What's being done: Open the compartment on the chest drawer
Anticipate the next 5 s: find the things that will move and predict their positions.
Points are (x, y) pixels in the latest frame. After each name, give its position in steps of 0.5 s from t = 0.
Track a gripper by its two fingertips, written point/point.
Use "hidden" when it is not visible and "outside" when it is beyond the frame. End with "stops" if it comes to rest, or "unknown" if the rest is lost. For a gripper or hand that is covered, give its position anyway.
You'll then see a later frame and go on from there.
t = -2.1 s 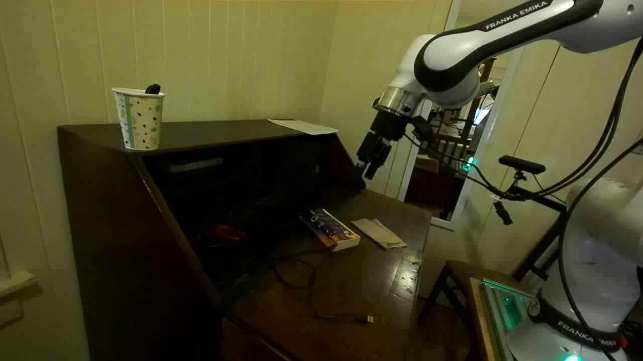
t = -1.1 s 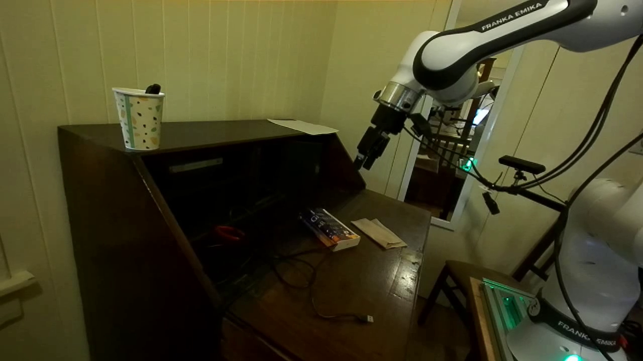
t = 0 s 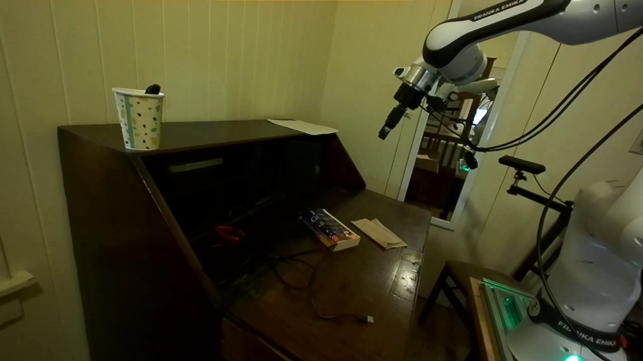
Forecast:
black two-finger gripper: (380, 135)/(382, 139) (378, 130)/(380, 135) (370, 115)/(374, 122) (352, 106)/(359, 119) (333, 111)/(341, 123) (326, 117)/(334, 129) (314, 129)/(325, 139) (310, 135)/(320, 143) (309, 138)/(317, 147) stops

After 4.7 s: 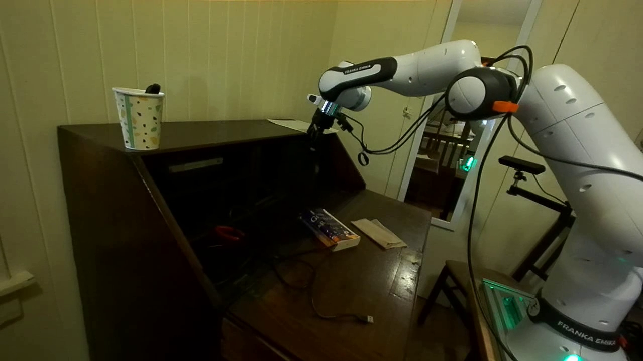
small dark wooden compartment door: (305, 162) (306, 163) (307, 164) (307, 164) (307, 164) (306, 166) (298, 168) (287, 168) (279, 168) stops
black two-finger gripper: (305, 141)/(312, 151) (312, 136)/(319, 146) (318, 131)/(326, 140) (317, 133)/(324, 142) (313, 143)/(319, 151) (314, 147)/(319, 156) (306, 147)/(312, 154) (290, 147)/(298, 152) (284, 143)/(291, 149) (285, 142)/(292, 146) (275, 148)/(282, 152)

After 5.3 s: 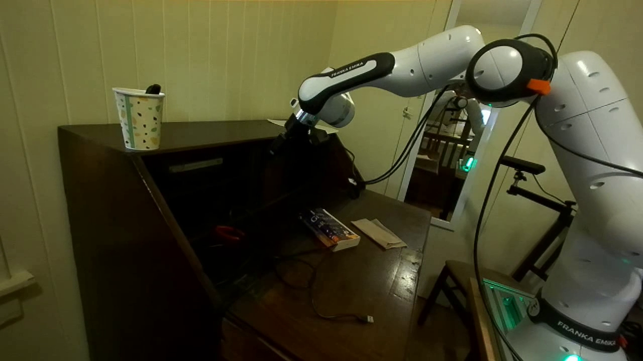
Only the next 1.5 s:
black two-finger gripper: (269, 151)/(276, 156) (265, 160)/(272, 165) (270, 166)/(277, 171) (310, 167)/(316, 172)

